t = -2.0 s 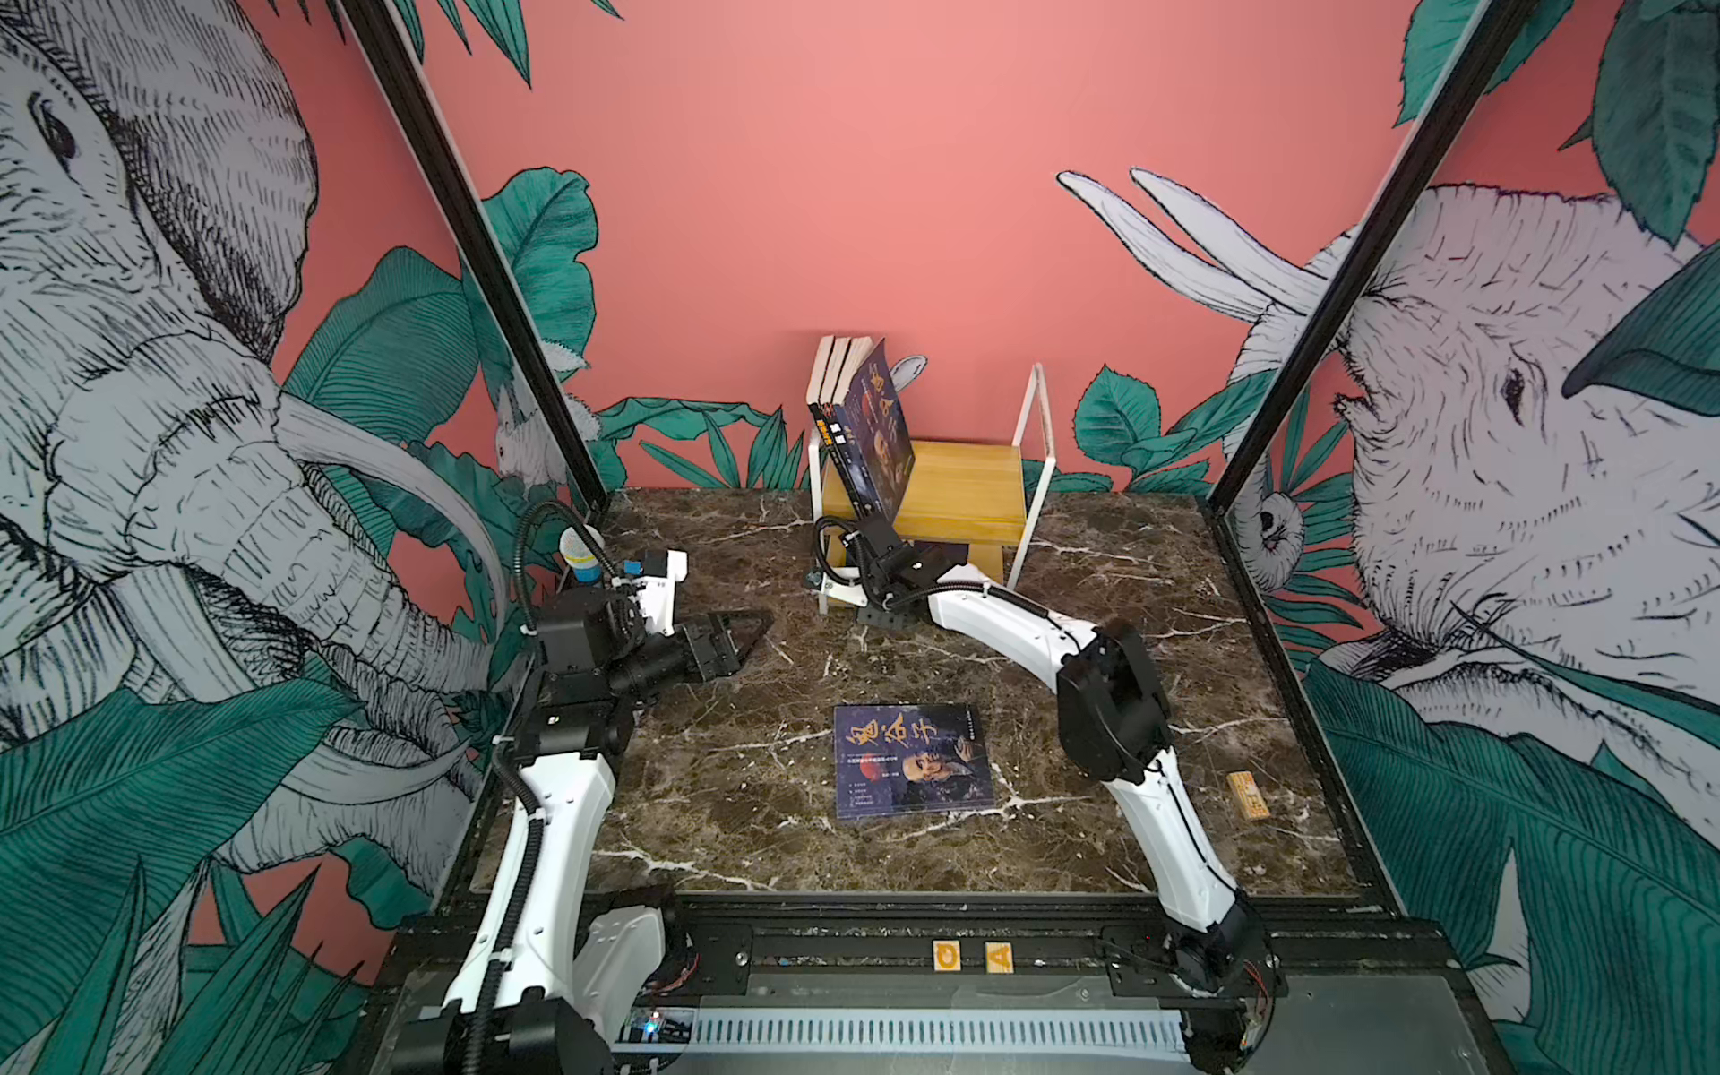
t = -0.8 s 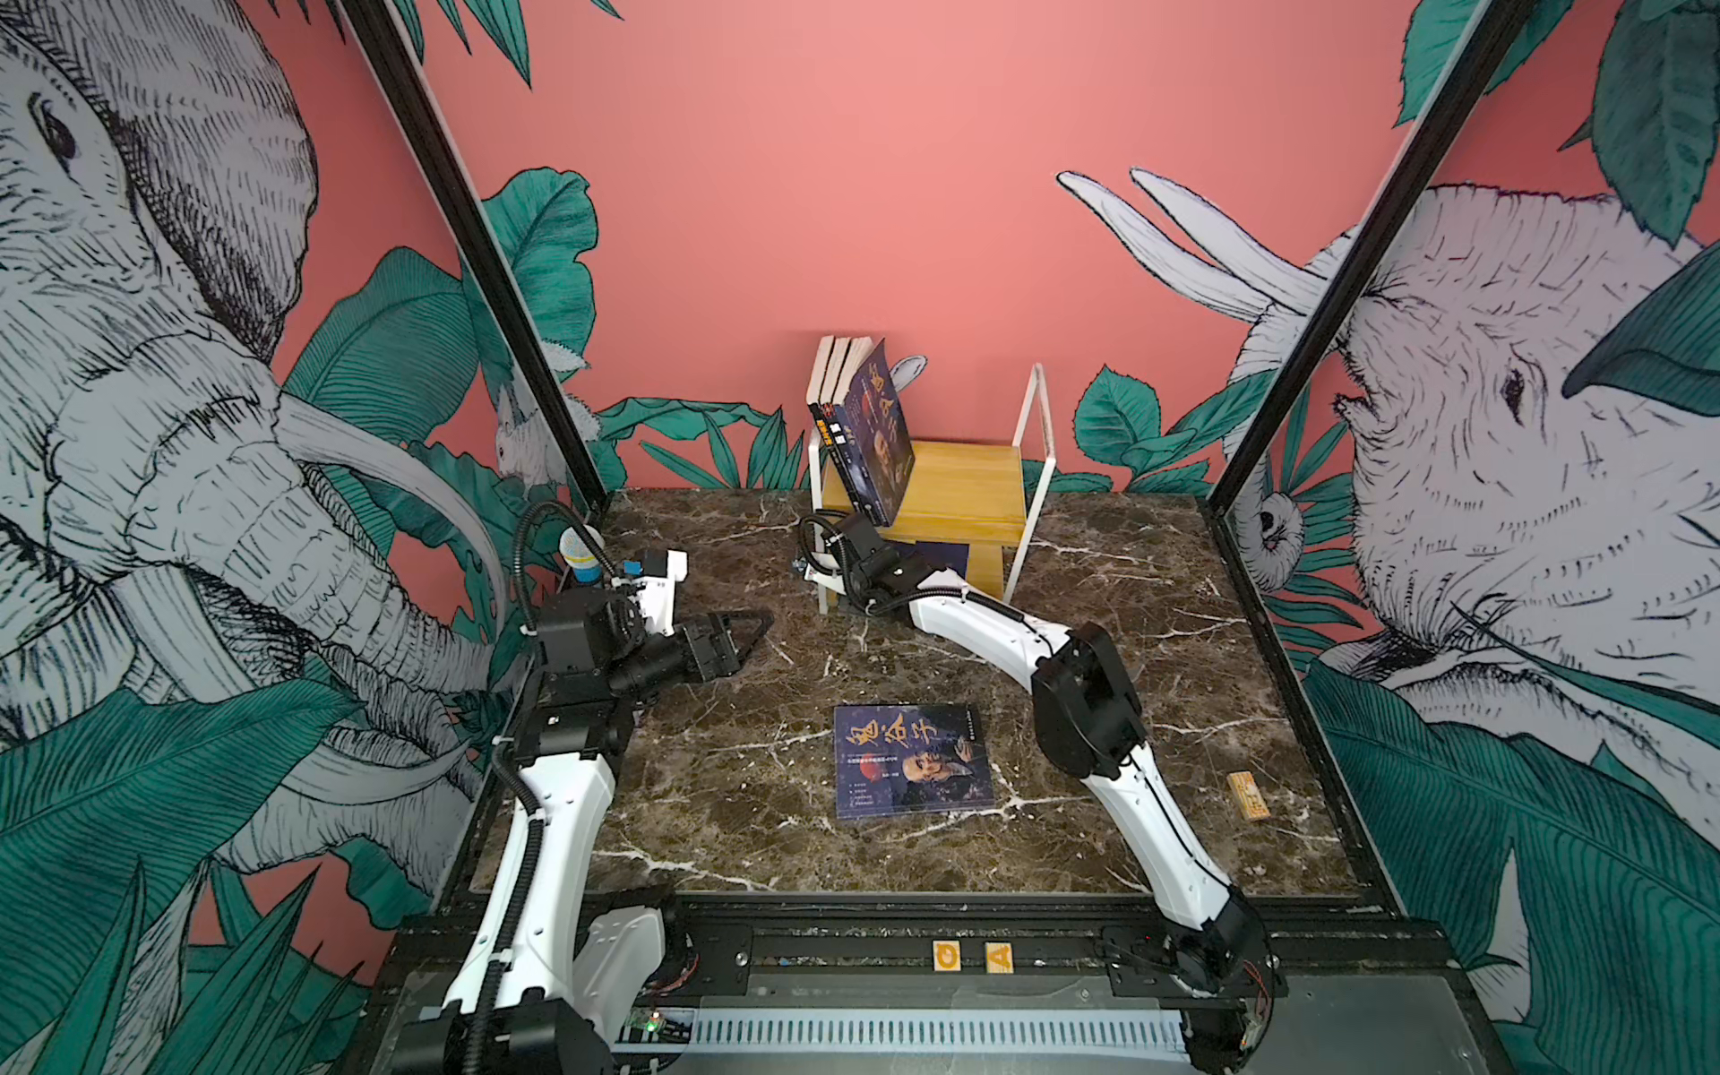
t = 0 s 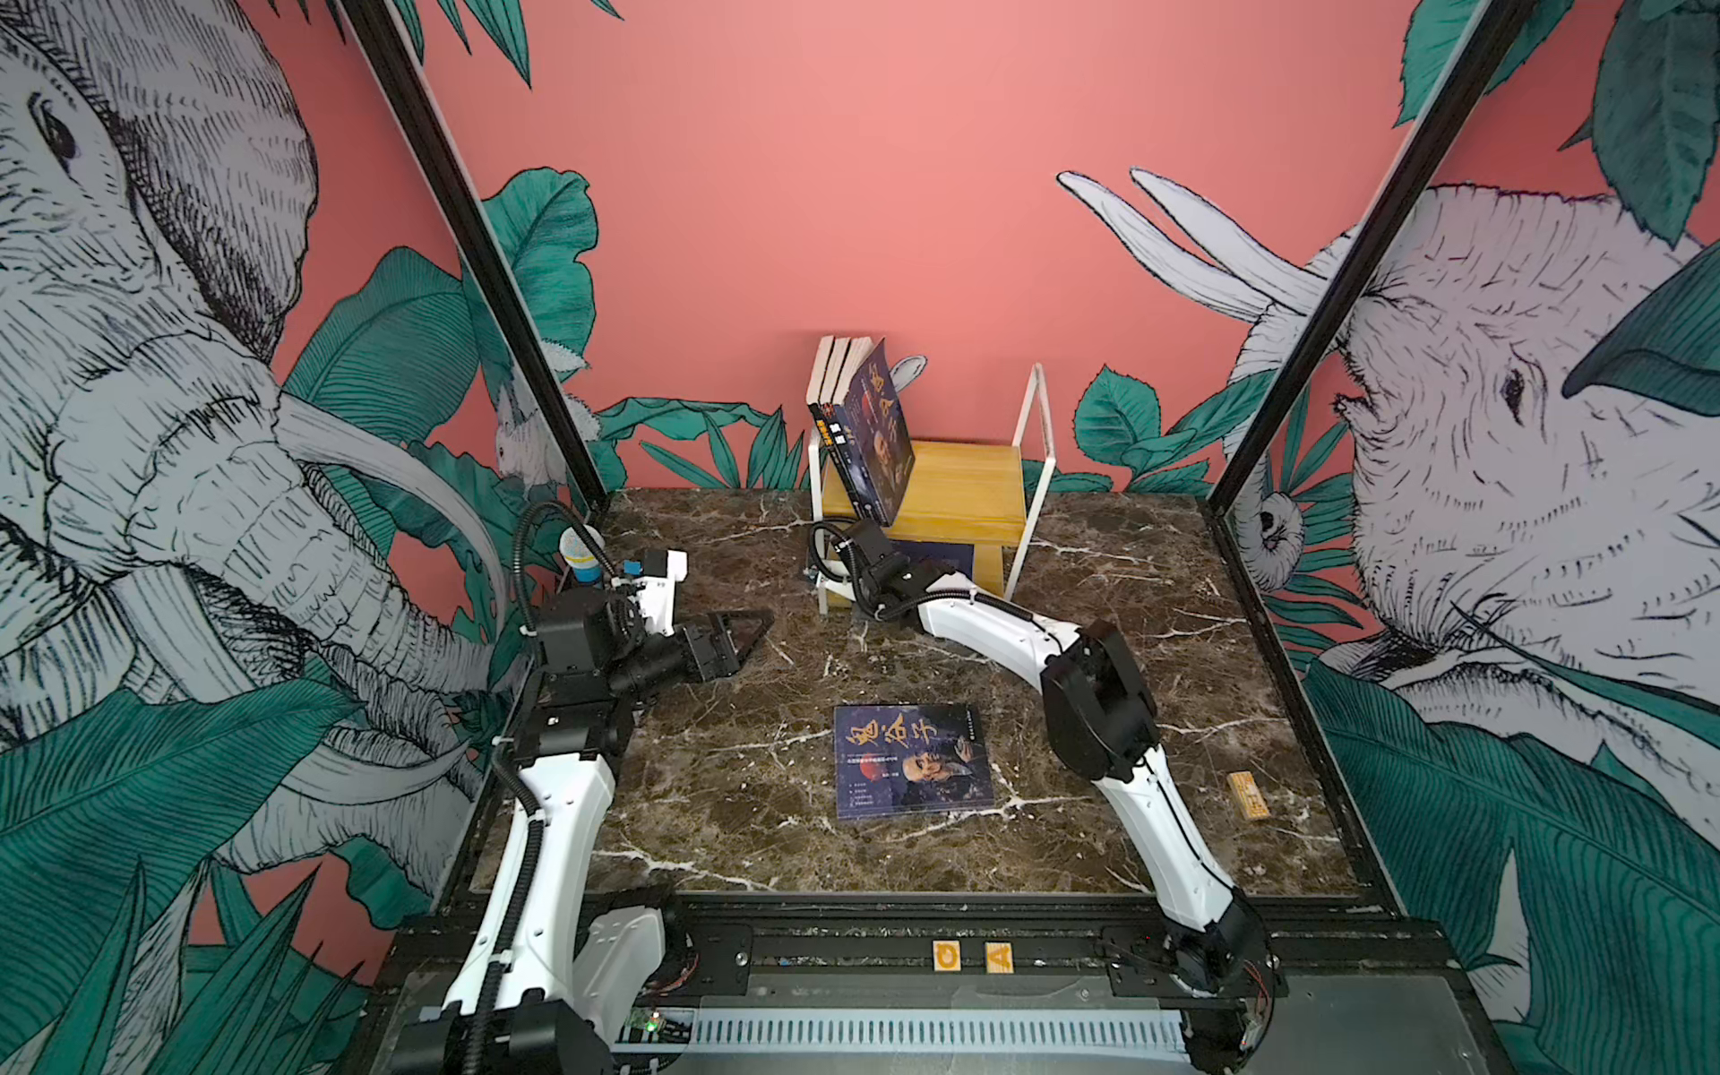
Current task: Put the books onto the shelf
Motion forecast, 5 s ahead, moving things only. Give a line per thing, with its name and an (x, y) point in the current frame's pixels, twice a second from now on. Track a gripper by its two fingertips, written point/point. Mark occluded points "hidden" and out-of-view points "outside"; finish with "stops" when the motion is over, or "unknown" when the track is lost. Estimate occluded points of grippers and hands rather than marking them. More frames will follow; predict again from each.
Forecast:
purple illustrated book: (911, 761) (911, 761) (911, 761) (911, 761) (910, 758) (906, 745) (902, 733) (880, 709) stops
left gripper: (771, 613)/(744, 661) (771, 613)/(744, 661) (801, 657)/(778, 692) (837, 720)/(823, 741) (854, 728)/(849, 744) (853, 716)/(846, 731) (852, 703)/(842, 717) (841, 683)/(830, 696) (841, 683)/(830, 696) (839, 678)/(828, 694) (798, 639)/(776, 668)
right gripper: (849, 567)/(860, 586) (863, 575)/(873, 597) (941, 674)/(956, 705) (984, 741)/(994, 777) (973, 757)/(982, 789) (962, 755)/(971, 785) (950, 753)/(960, 781) (923, 764)/(933, 782) (900, 752)/(921, 769) stops

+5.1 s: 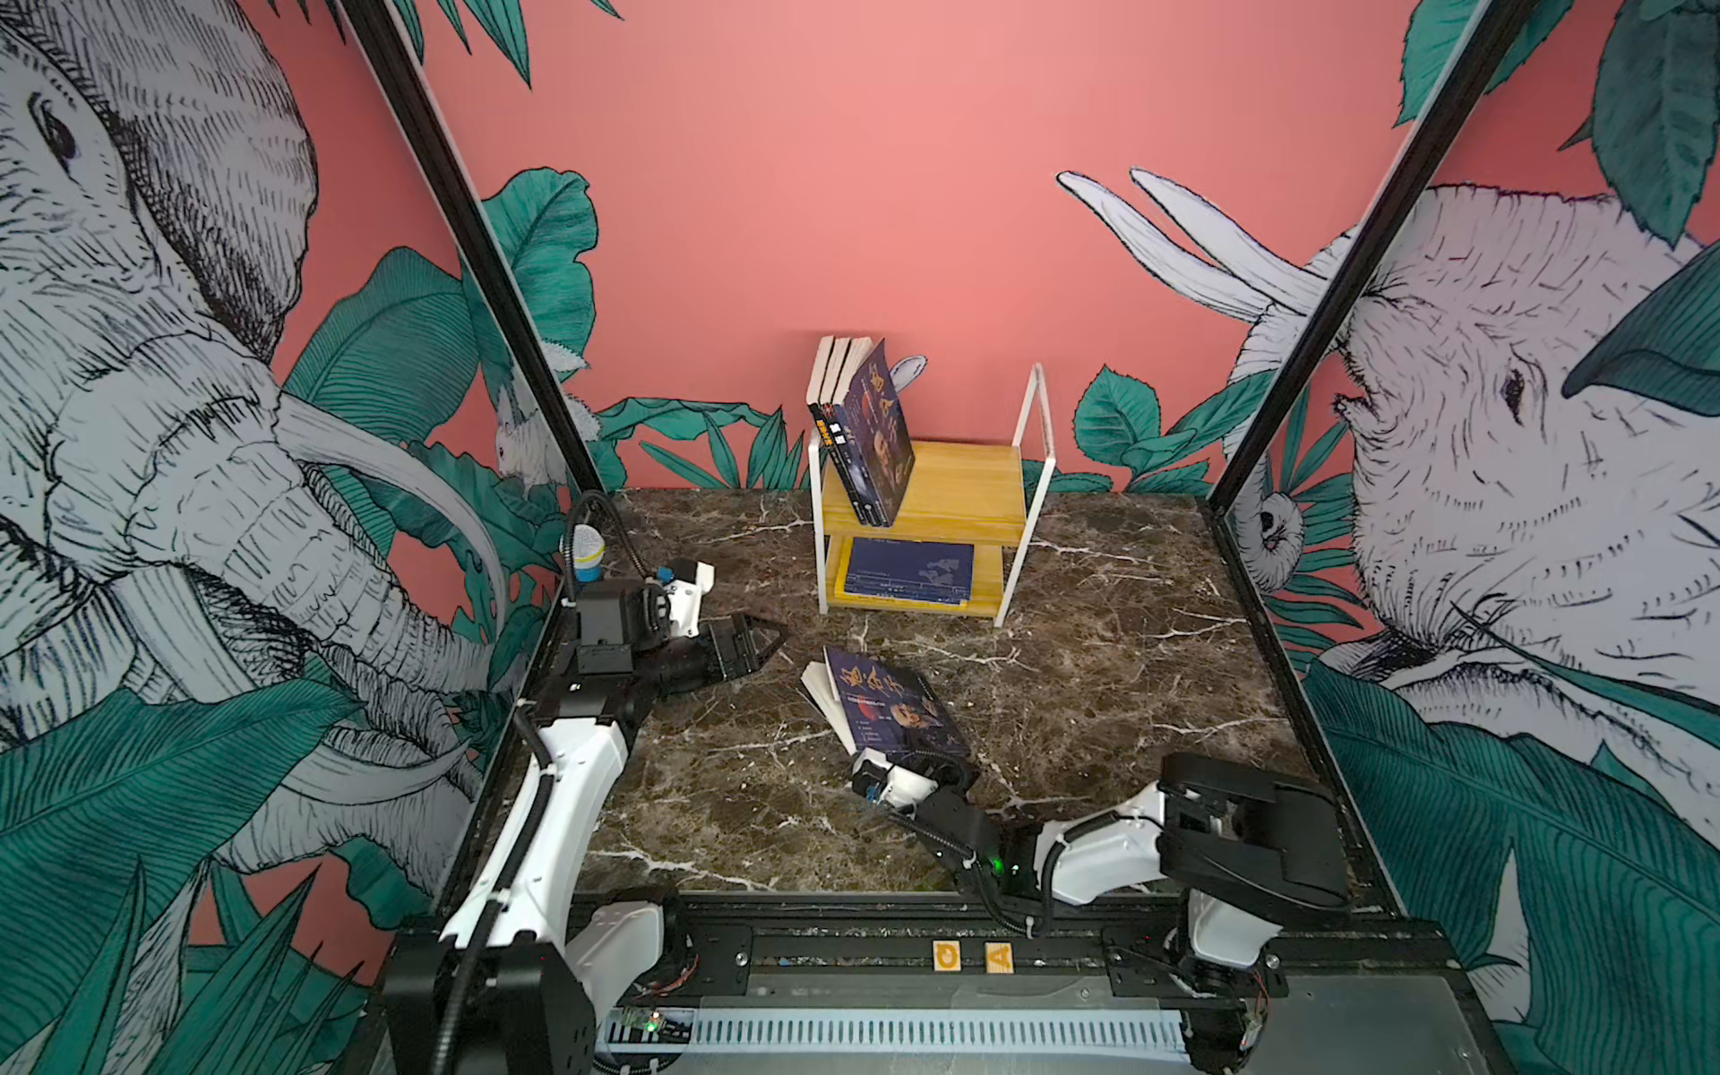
purple illustrated book: (890, 712) (876, 637) (927, 503) (965, 406) (949, 408) (927, 420) (905, 425) (893, 429) stops
left gripper: (787, 629)/(763, 661) (761, 650)/(742, 693) (752, 656)/(739, 704) (757, 660)/(741, 706) (764, 663)/(747, 710) (770, 665)/(750, 713) (771, 666)/(750, 715) (771, 666)/(750, 715) (770, 666)/(750, 714) (760, 664)/(743, 711) (746, 661)/(733, 708)
right gripper: (908, 758)/(927, 766) (900, 688)/(919, 677) (949, 559)/(967, 548) (964, 465)/(983, 463) (938, 458)/(957, 458) (916, 461)/(934, 461) (897, 460)/(916, 460) (884, 470)/(910, 466) (886, 509)/(916, 498) (923, 590)/(955, 573) (997, 672)/(1029, 657)

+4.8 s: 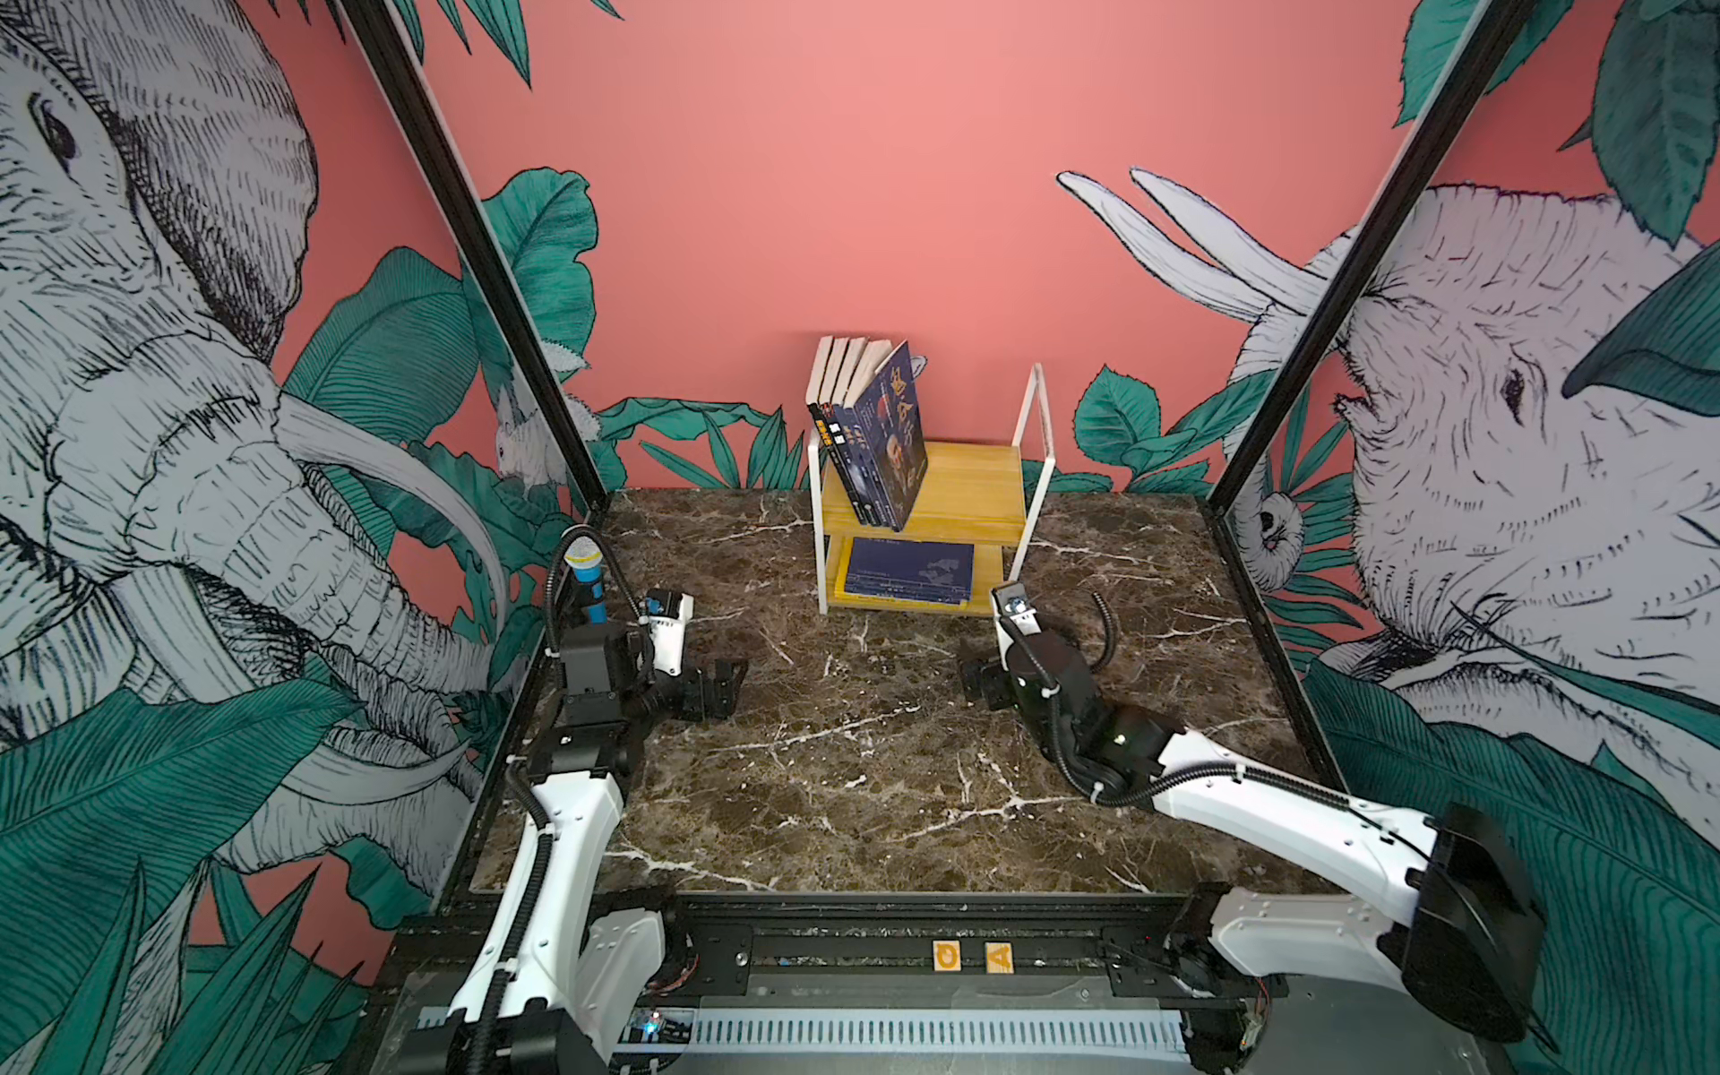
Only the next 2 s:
right gripper: (962, 648)/(997, 634) (1047, 704)/(1076, 688) (1102, 695)/(1131, 687) (1102, 677)/(1129, 669) (1111, 658)/(1138, 654)

